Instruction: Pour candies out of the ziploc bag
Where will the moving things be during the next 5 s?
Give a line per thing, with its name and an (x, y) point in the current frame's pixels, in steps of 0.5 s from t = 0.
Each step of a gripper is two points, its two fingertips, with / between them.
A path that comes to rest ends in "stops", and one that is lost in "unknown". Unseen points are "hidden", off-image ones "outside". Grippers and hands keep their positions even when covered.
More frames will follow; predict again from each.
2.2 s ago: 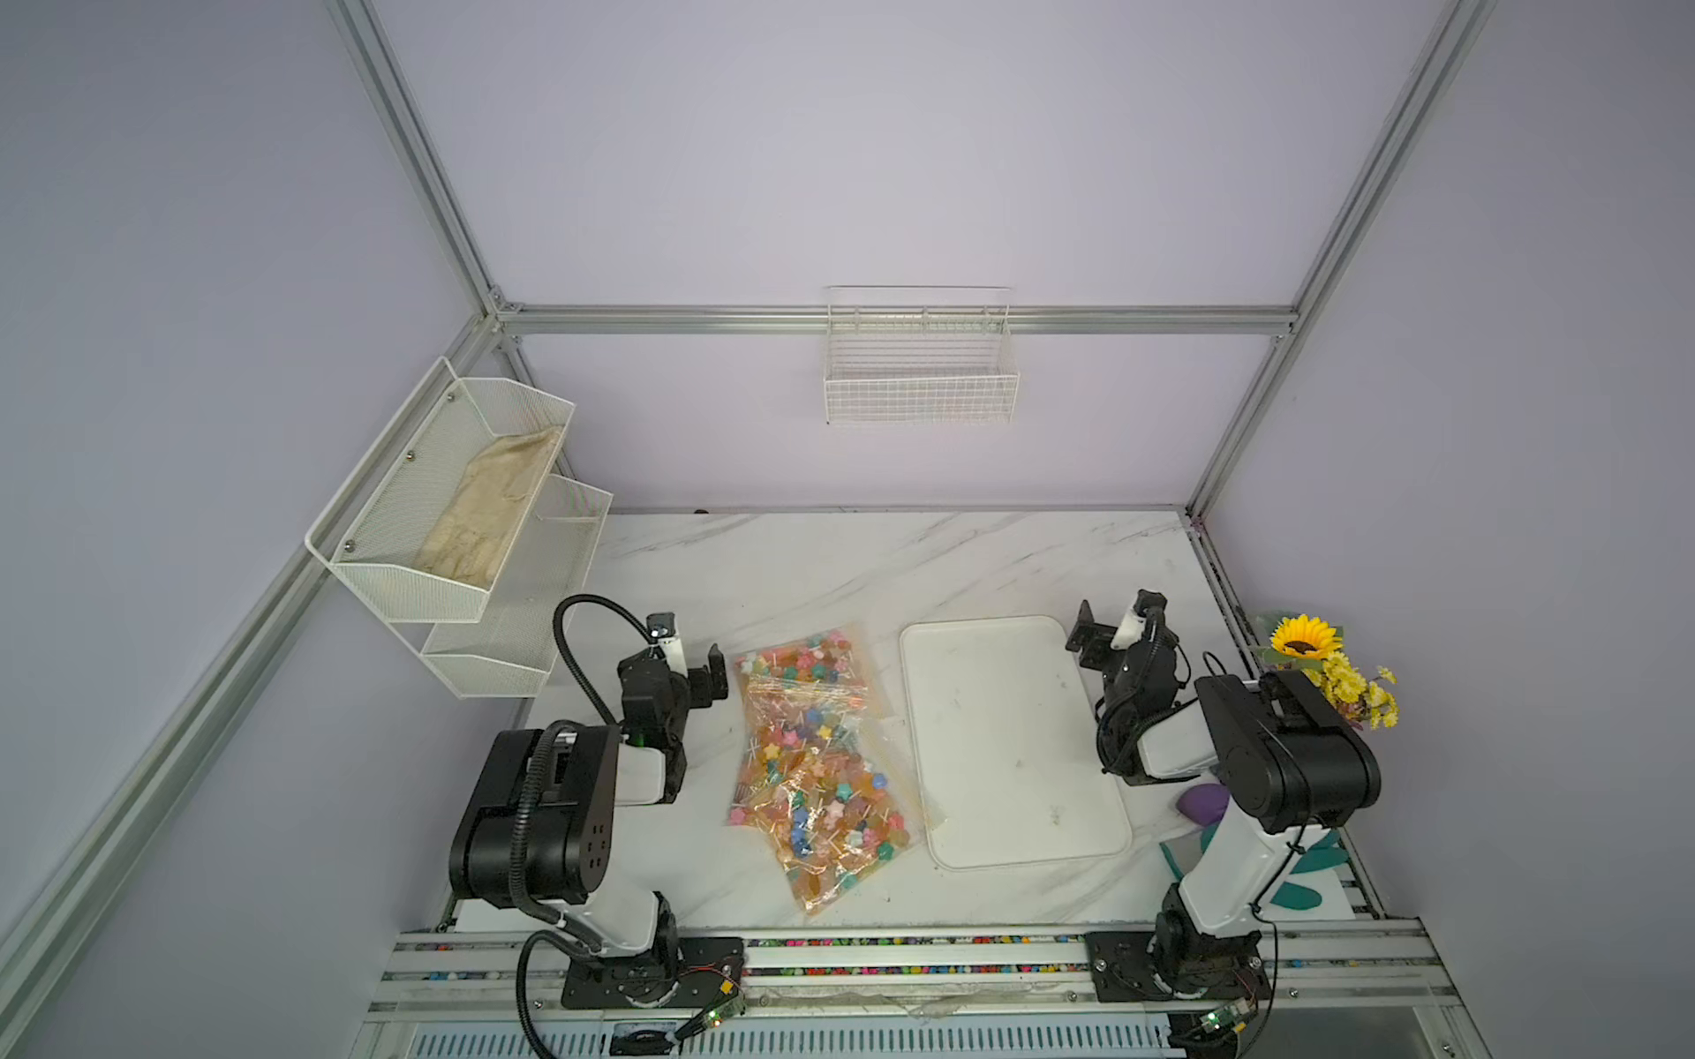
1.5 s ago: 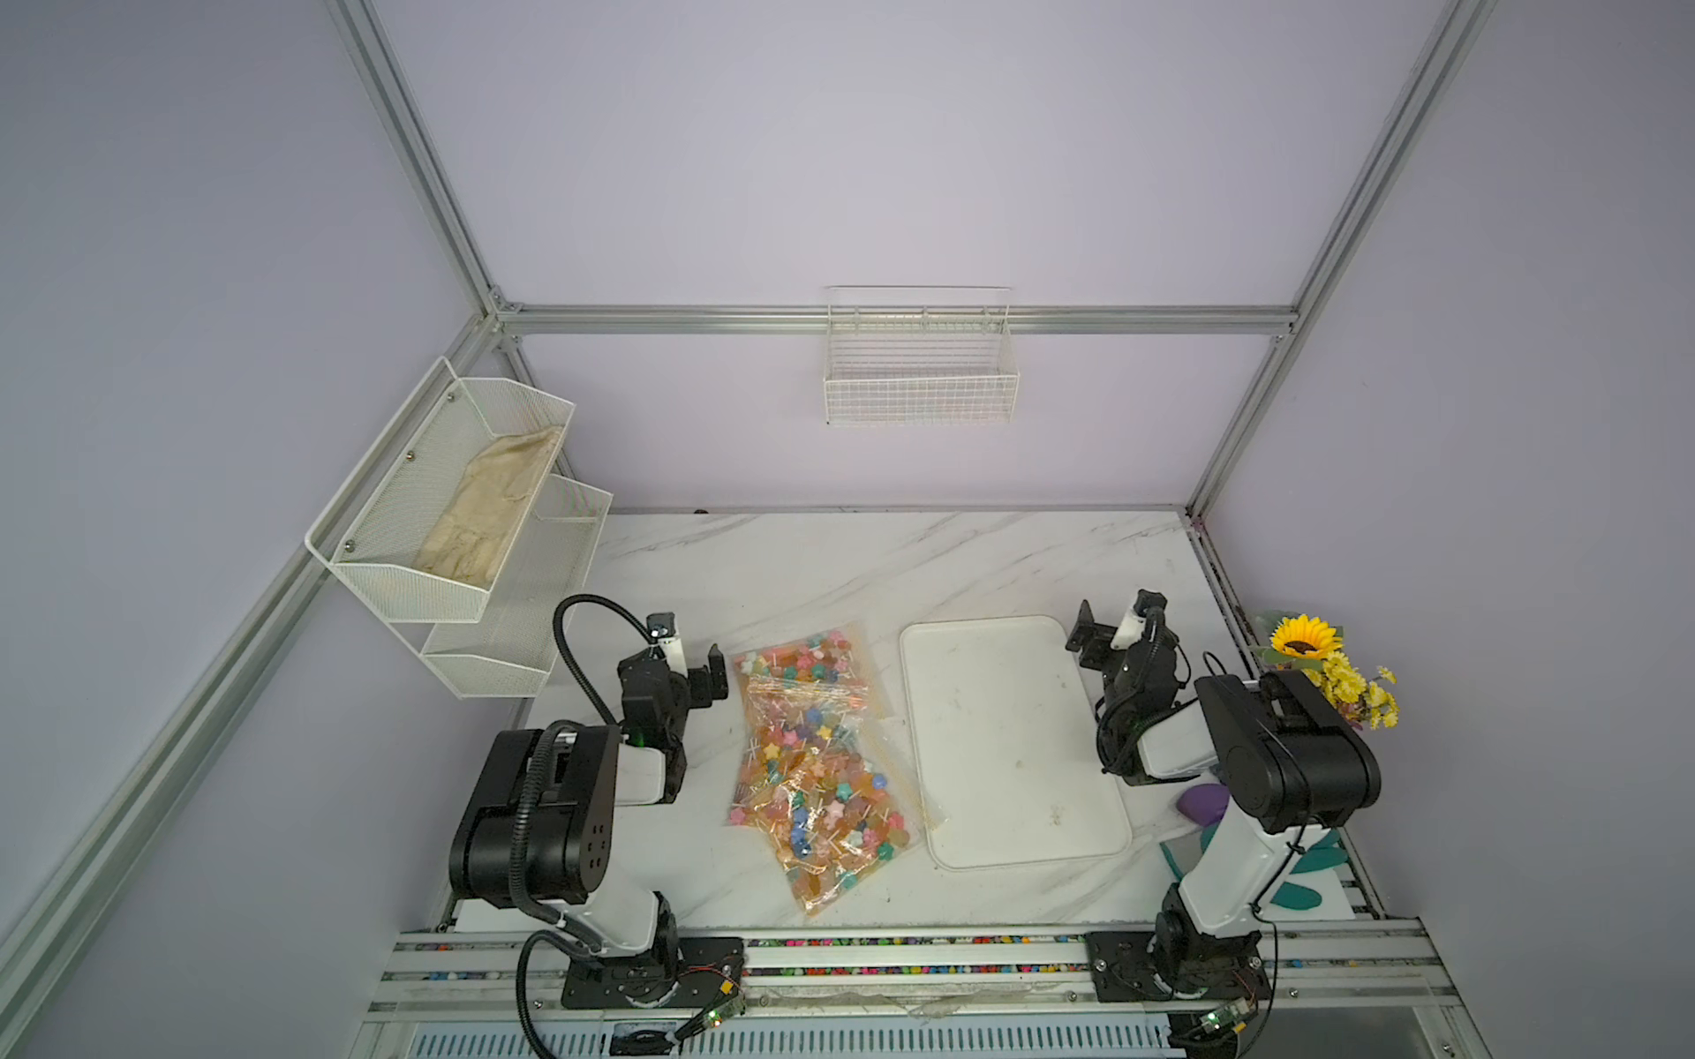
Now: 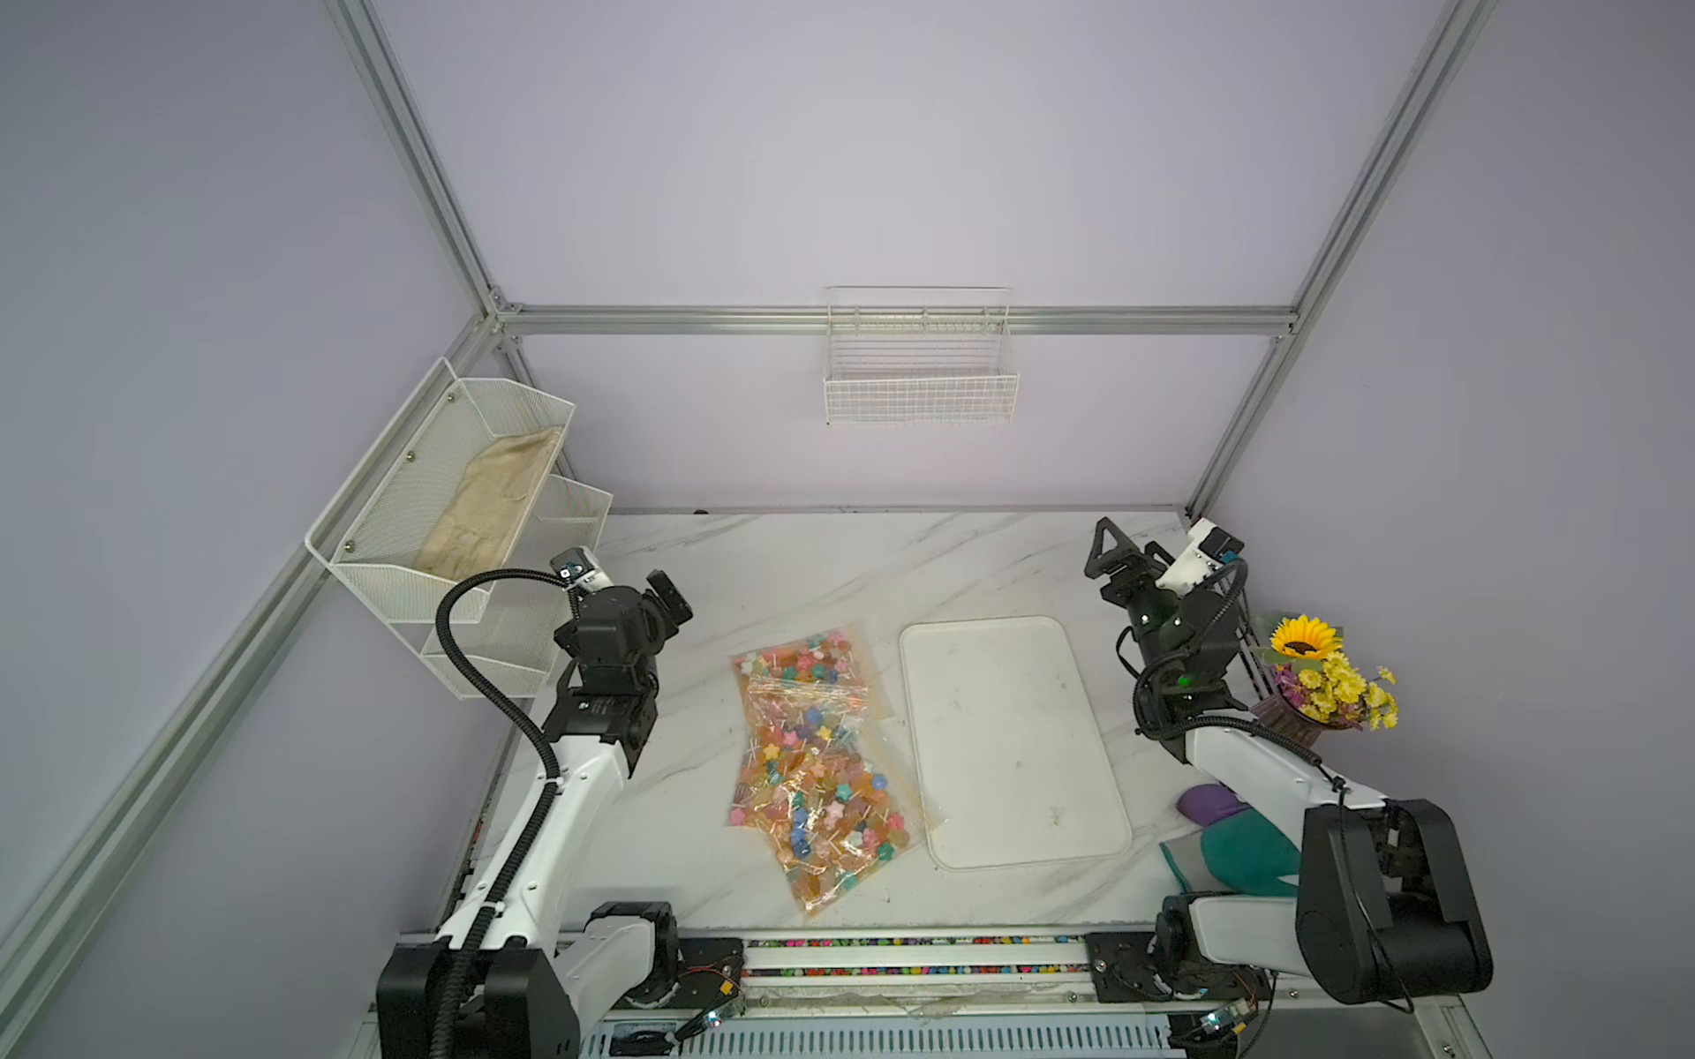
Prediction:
robot's left gripper: (595, 610)/(660, 575) (736, 717)/(799, 683) (831, 752)/(882, 715) (850, 753)/(887, 723) (863, 743)/(892, 721) (869, 756)/(894, 739) (877, 758)/(894, 747) stops
robot's right gripper: (1099, 522)/(1144, 544) (1046, 573)/(1090, 598) (1034, 620)/(1083, 644) (1034, 624)/(1085, 652) stops

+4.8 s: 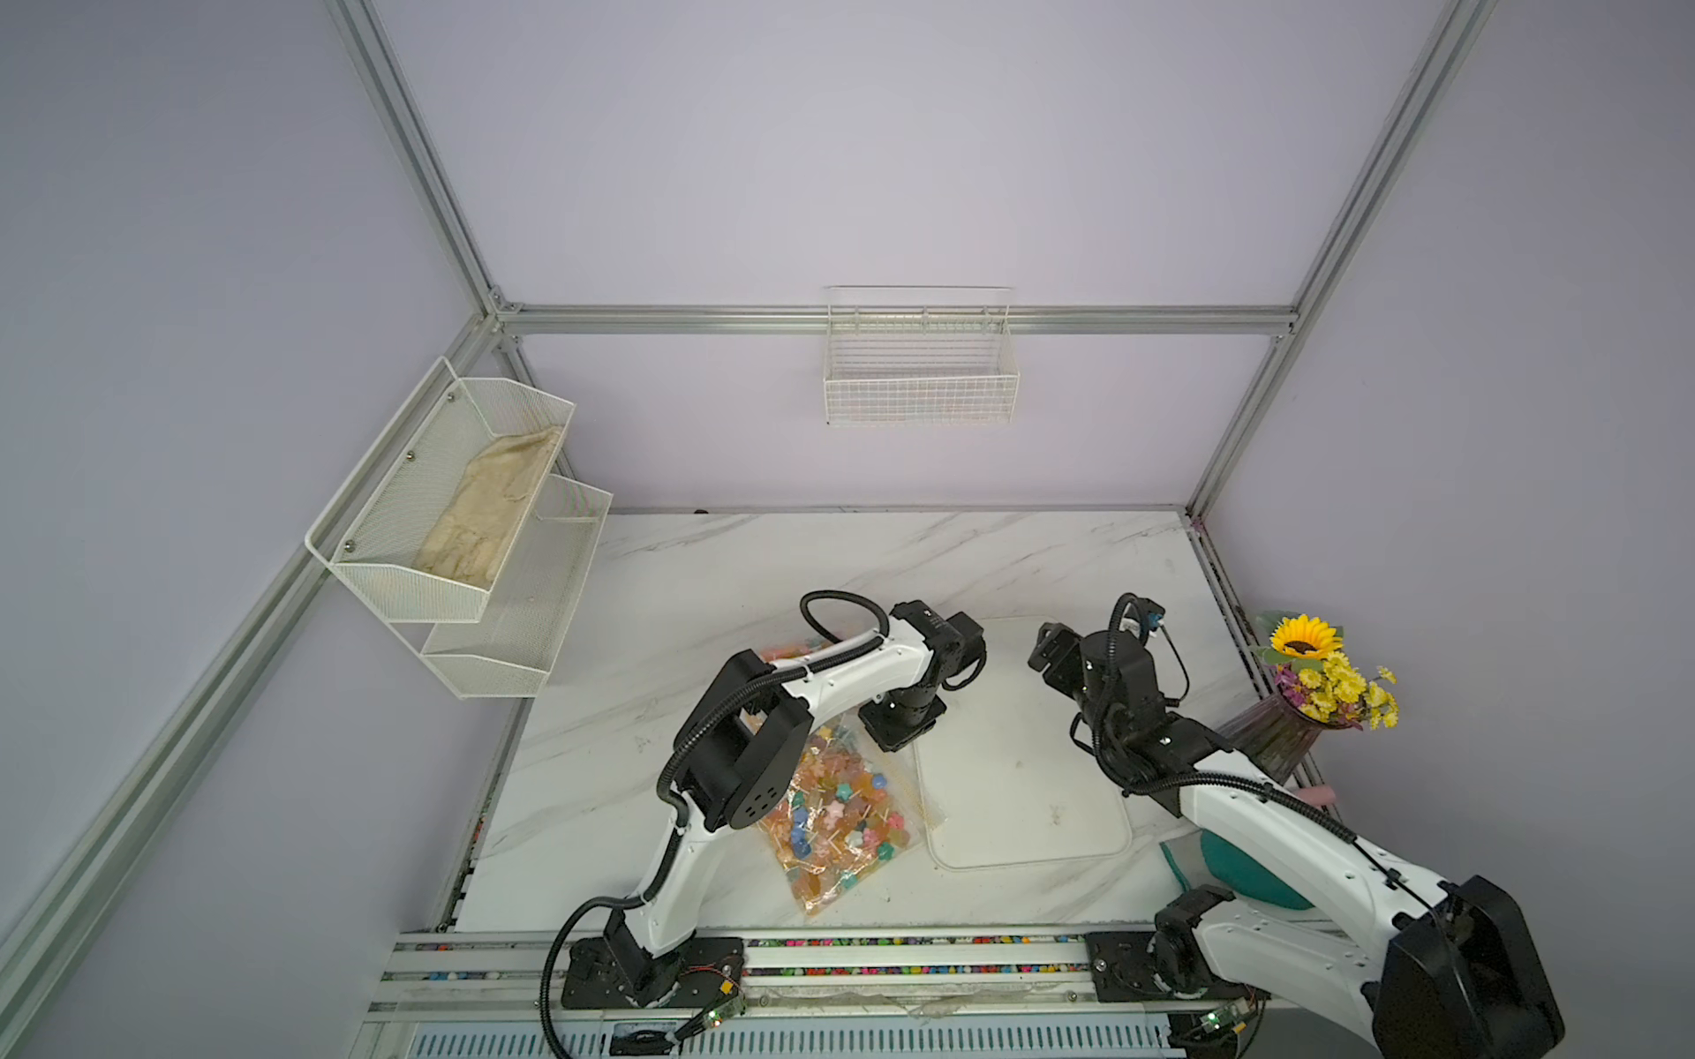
robot's right gripper: (1045, 626)/(1096, 657) (1045, 626)/(1096, 657) (1046, 627)/(1097, 657) (1046, 629)/(1097, 659) (1028, 636)/(1083, 664) (1009, 655)/(1062, 676) stops

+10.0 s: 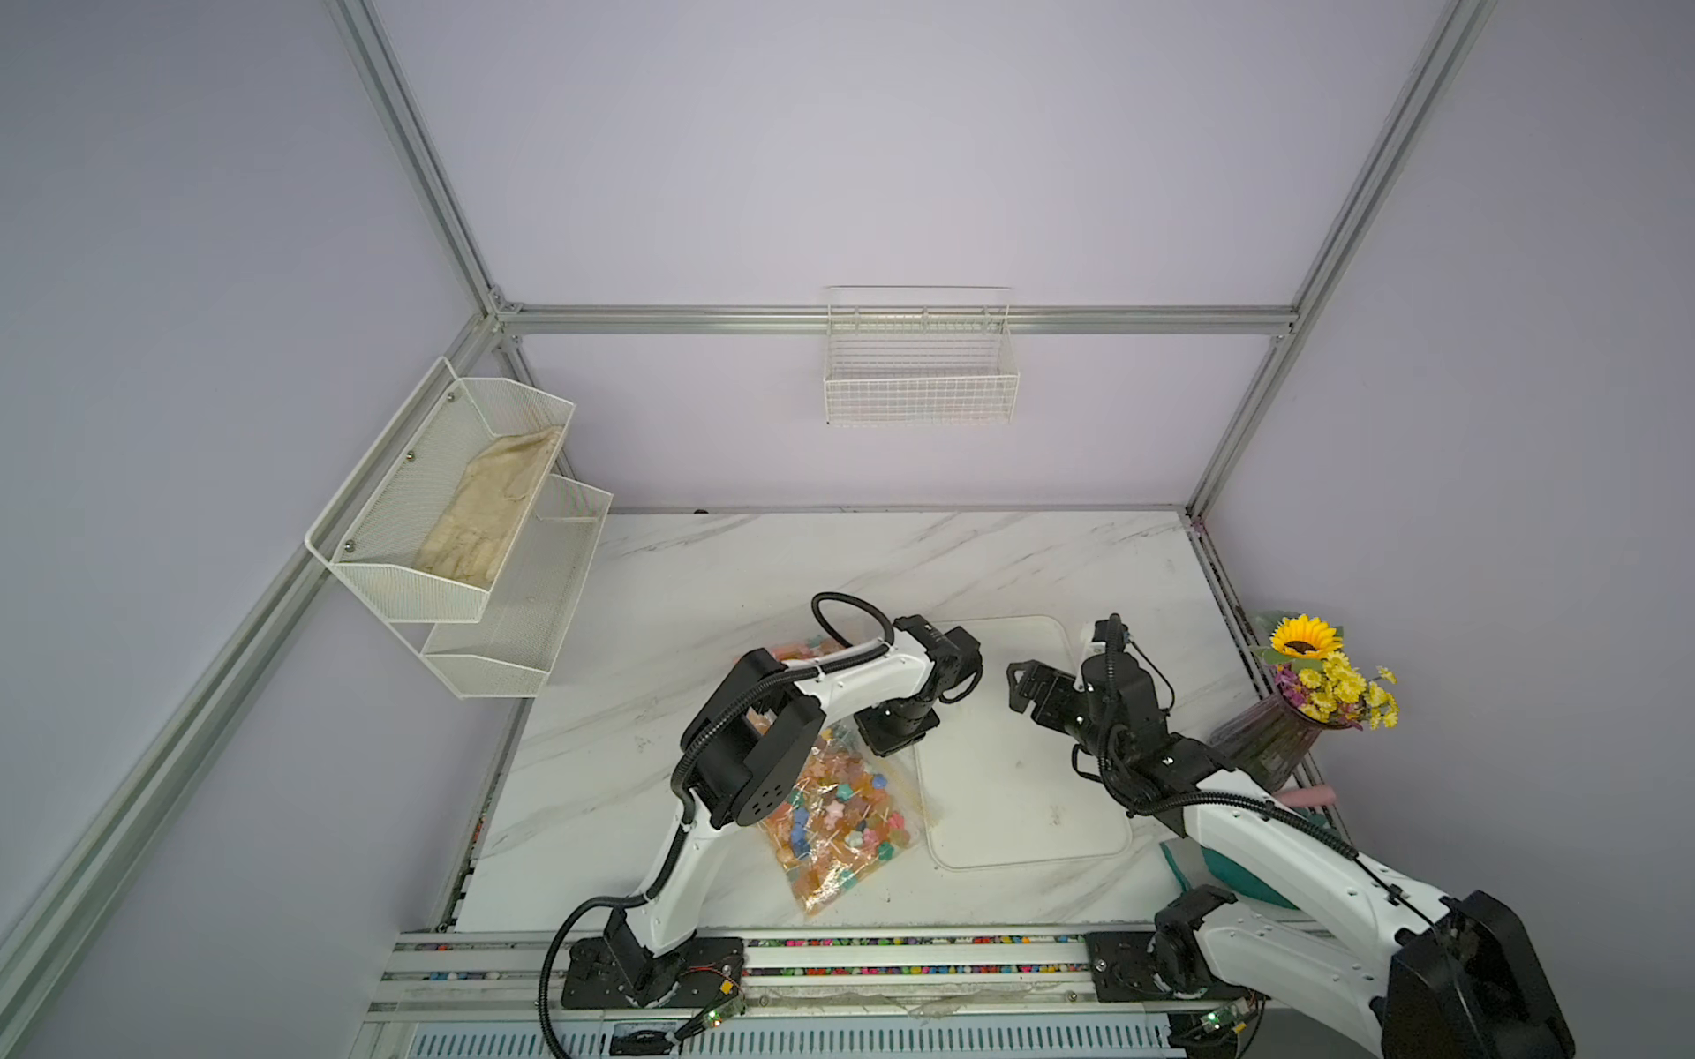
robot's left gripper: (876, 752)/(887, 747) (881, 750)/(884, 749) (882, 747)/(883, 747) (877, 740)/(878, 739) (881, 734)/(882, 734) (864, 719)/(865, 718) (828, 708)/(829, 708) (813, 754)/(842, 731) (846, 732)/(873, 713) (856, 720)/(875, 707) (849, 731)/(867, 720)
robot's right gripper: (1011, 668)/(1065, 688) (1011, 668)/(1066, 688) (1011, 666)/(1066, 687) (984, 686)/(1025, 696) (914, 748)/(940, 741) (889, 747)/(909, 740) (896, 718)/(924, 711) (923, 703)/(972, 705) (948, 695)/(1006, 703) stops

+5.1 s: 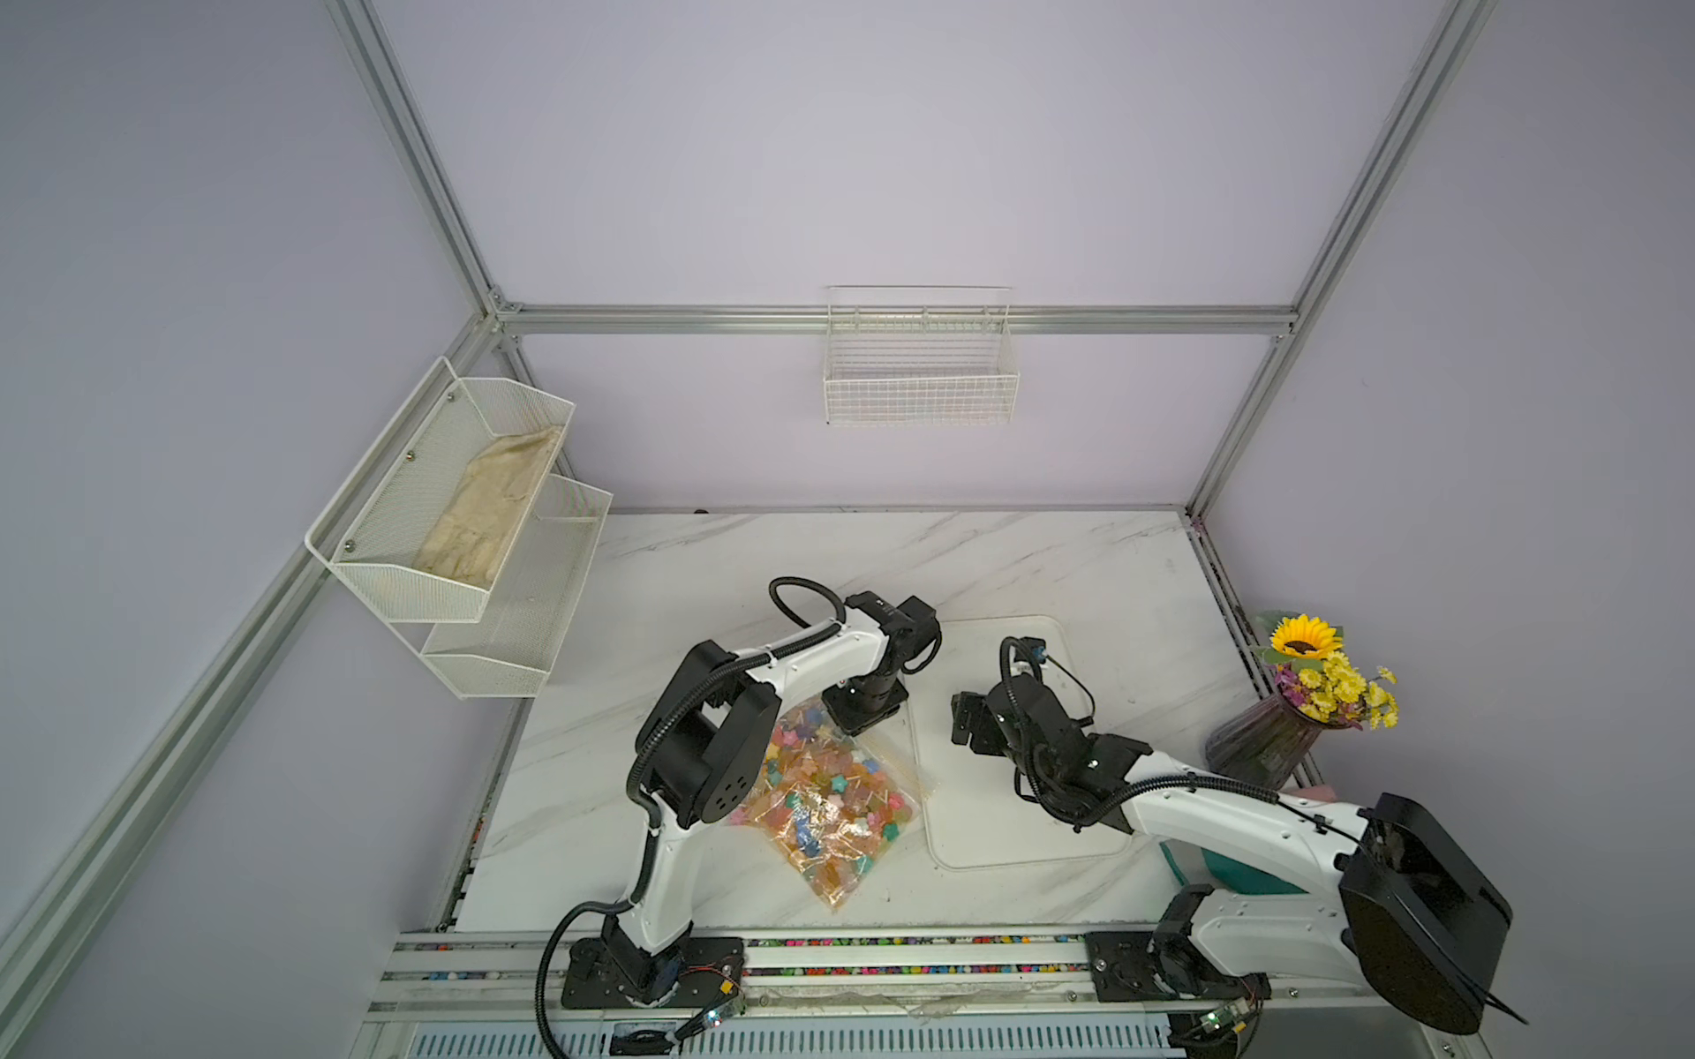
robot's left gripper: (849, 733)/(867, 722) (859, 728)/(864, 725) (864, 728)/(864, 728) (865, 728)/(866, 728) (857, 734)/(858, 733) (847, 736)/(870, 718) (843, 769)/(879, 738) (860, 758)/(890, 733) (866, 754)/(887, 737) stops
robot's right gripper: (954, 699)/(1014, 706) (954, 700)/(1014, 706) (955, 699)/(1014, 705) (955, 699)/(1015, 705) (952, 705)/(1011, 708) (914, 718)/(960, 712) (962, 686)/(1013, 701) (972, 683)/(1024, 698) stops

